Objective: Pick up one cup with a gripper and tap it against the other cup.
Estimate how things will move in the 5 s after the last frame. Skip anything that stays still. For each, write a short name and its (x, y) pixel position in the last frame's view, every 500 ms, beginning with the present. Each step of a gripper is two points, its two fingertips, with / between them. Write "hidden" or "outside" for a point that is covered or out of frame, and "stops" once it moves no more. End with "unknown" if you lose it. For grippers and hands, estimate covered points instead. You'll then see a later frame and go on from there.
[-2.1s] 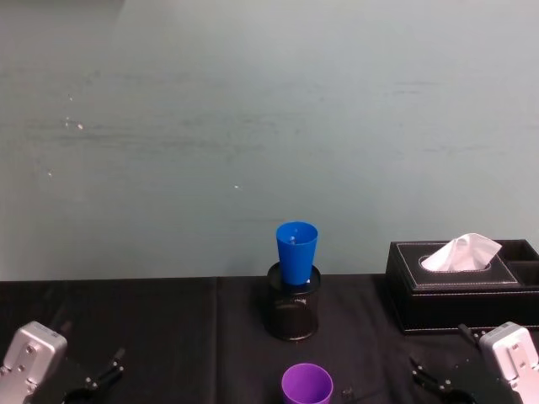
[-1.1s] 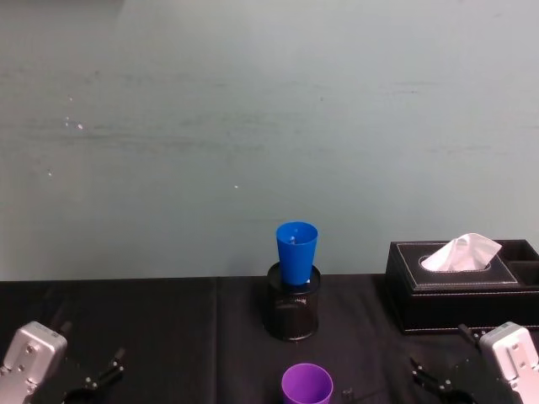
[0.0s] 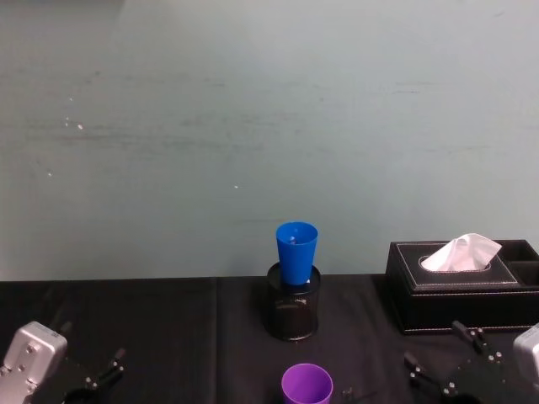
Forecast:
right gripper: (407, 356)/(455, 324) (380, 386)/(422, 359) (351, 402)/(388, 381) (319, 402)/(355, 379) (297, 402)/(333, 370) (283, 402)/(318, 364) (277, 402)/(310, 364) (274, 399)/(307, 362) (275, 397)/(306, 364) (278, 394)/(303, 367) (277, 392)/(302, 365)

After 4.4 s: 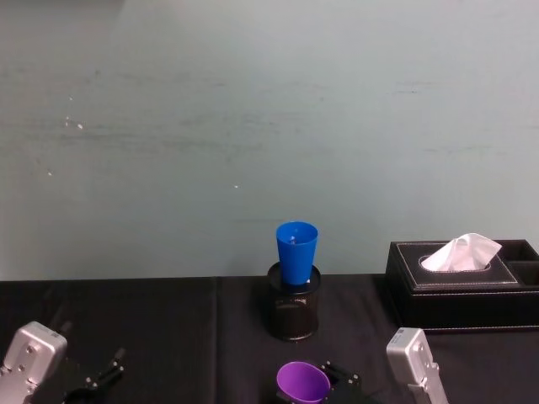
purple plastic cup: (302, 392) (302, 391) (300, 389) (297, 382) (294, 378) (295, 372) (295, 362) (294, 347) stops
right gripper: (278, 394)/(303, 367) (277, 392)/(302, 366) (276, 390)/(300, 362) (272, 383)/(297, 354) (269, 378)/(294, 348) (270, 373)/(296, 339) (269, 363)/(297, 326) (268, 347)/(296, 310) (267, 342)/(296, 306) stops

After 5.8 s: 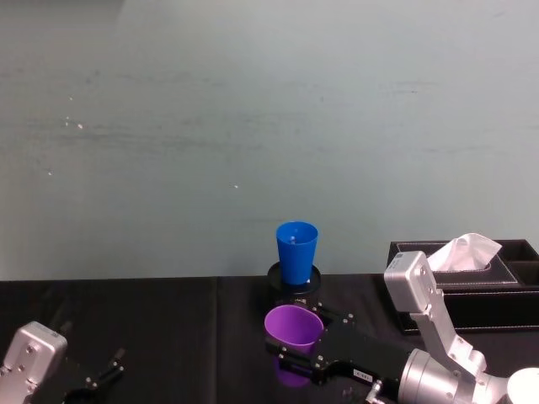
purple plastic cup: (294, 343) (294, 343) (294, 343) (294, 343) (294, 343) (297, 340) (311, 322) (308, 301) (306, 290) (305, 282) (304, 275)
right gripper: (267, 343)/(296, 306) (267, 343)/(296, 306) (267, 343)/(296, 306) (267, 343)/(296, 306) (267, 343)/(296, 306) (271, 339)/(300, 303) (285, 318)/(316, 288) (282, 294)/(314, 269) (281, 282)/(314, 259) (280, 274)/(314, 252) (280, 267)/(313, 246)

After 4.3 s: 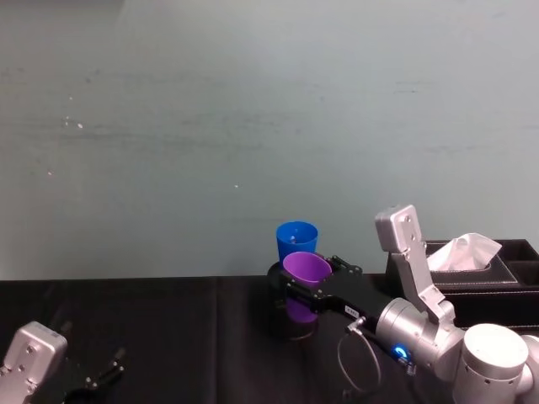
purple plastic cup: (305, 285) (304, 278) (303, 271) (301, 262) (302, 255) stops
right gripper: (280, 277)/(314, 255) (280, 270)/(313, 249) (279, 262)/(311, 242) (278, 252)/(308, 234) (278, 246)/(309, 228) stops

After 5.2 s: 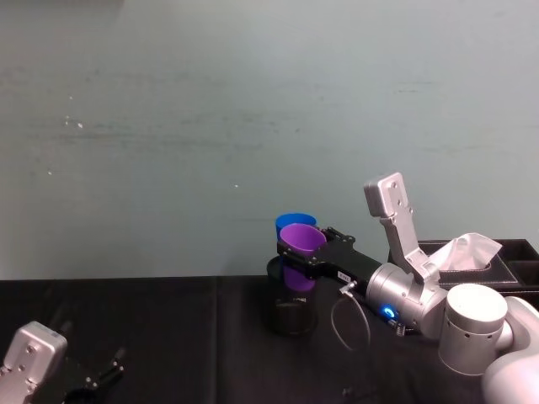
purple plastic cup: (302, 255) (302, 255) (302, 255) (303, 258) (304, 260) (307, 281) (313, 314) (316, 351) (315, 371) (316, 379) (316, 382)
right gripper: (278, 246)/(309, 228) (278, 246)/(309, 228) (278, 246)/(309, 228) (279, 249)/(310, 230) (280, 252)/(311, 232) (282, 272)/(314, 250) (287, 308)/(317, 282) (291, 348)/(319, 318) (290, 372)/(317, 341) (291, 379)/(319, 350) (292, 382)/(319, 355)

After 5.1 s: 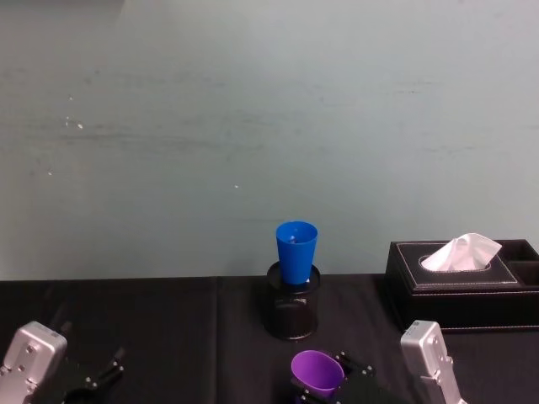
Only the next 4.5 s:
right gripper: (292, 382)/(319, 356) (292, 385)/(319, 359) (290, 385)/(325, 351) (301, 361)/(340, 327) (341, 315)/(388, 291) (352, 311)/(401, 291) (362, 306)/(413, 291) (369, 304)/(420, 290) stops

